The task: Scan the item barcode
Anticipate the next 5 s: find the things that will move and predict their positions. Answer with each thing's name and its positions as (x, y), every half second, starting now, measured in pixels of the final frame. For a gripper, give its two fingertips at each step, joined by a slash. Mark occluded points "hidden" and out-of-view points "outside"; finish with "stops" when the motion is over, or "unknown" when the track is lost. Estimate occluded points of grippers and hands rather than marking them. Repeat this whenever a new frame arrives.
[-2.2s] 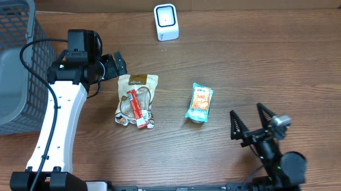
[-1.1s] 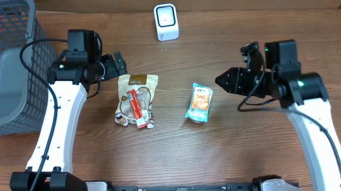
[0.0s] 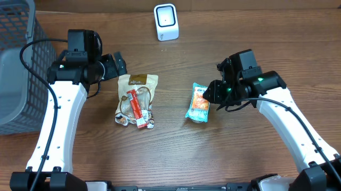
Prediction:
small orange packet: (201, 98) (201, 99) hidden hidden hidden hidden hidden (254, 105) (255, 105) stops
robot's right gripper: (207, 100)/(215, 100) (207, 103)/(210, 103) (211, 88)/(212, 88) (249, 89)/(249, 89) (260, 96)/(260, 96) (265, 100)/(265, 100) (267, 100)/(268, 100) (263, 103)/(268, 102) (259, 104)/(267, 102) (254, 98)/(268, 96) (256, 105)/(269, 108)

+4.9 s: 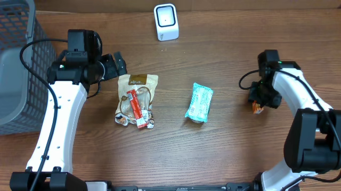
teal wipes pack: (199, 102) (199, 102) (199, 102) (199, 102) (199, 102) (199, 103) (197, 101) (188, 87) (172, 93) (163, 101) (164, 106)
robot's right gripper: (257, 105)/(270, 107) (256, 106)/(263, 107) (253, 102)/(265, 104) (257, 84)/(274, 88) (235, 73)/(254, 80) (211, 93)/(226, 96) (207, 106)/(209, 107) (197, 90)/(198, 90) (172, 96)/(173, 96) (172, 103)/(173, 103) (171, 106)/(177, 105)

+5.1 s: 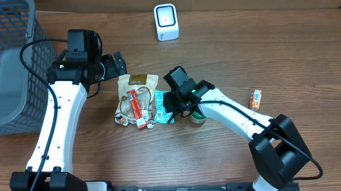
green-lidded jar: (199, 112) (199, 112) (199, 112) (199, 112) (199, 112) (199, 112) (199, 112) (200, 112) (200, 112) hidden (190, 26)
robot's right gripper: (169, 107)/(179, 104) (168, 93)/(192, 87) (188, 100)/(215, 97) (191, 113)/(216, 111) (193, 116)/(215, 114) (192, 116)/(215, 114) (193, 116)/(214, 114) (195, 118)/(213, 116) (197, 118)/(213, 115) (195, 71)/(213, 69) (187, 34)/(204, 31)

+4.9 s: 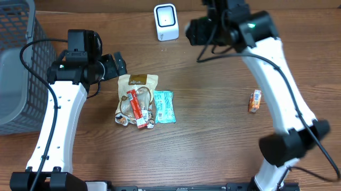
green-lidded jar: (194, 29) (175, 14) (173, 12) (171, 9) (168, 6) hidden hidden hidden (274, 66) (276, 94) (277, 95)
robot's right gripper: (192, 39)/(210, 36) (172, 22)/(186, 19) (163, 7)/(177, 5) (161, 10)/(175, 10) (164, 12)/(177, 14) (165, 14)/(178, 16) (168, 5)/(182, 7) (233, 12)/(249, 17) (272, 75)/(289, 82) (270, 94)/(288, 102) (272, 82)/(292, 90)

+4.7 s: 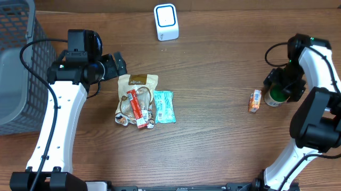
small orange packet: (255, 101) (255, 101) (255, 101) (254, 101) (234, 99) (216, 99) (201, 101) (193, 100) stops
robot's right gripper: (270, 94)/(291, 103) (264, 83)/(281, 90) (248, 95)/(265, 99) (248, 101)/(261, 104) (237, 101)/(245, 103) (200, 105)/(213, 103) (198, 101)/(210, 100) (191, 98)/(204, 97) (196, 95)/(210, 96) (191, 102)/(213, 103) (191, 102)/(213, 103)

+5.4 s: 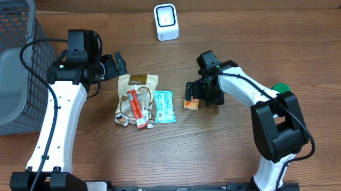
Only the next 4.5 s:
robot's right gripper: (191, 102)/(213, 103) (191, 102)/(213, 103) (191, 102)/(213, 103) (188, 95)/(210, 96) (185, 92)/(207, 92) (200, 83)/(213, 87) (193, 96)/(203, 99) (195, 97)/(204, 100) (198, 100)/(202, 102) (198, 100)/(198, 100)

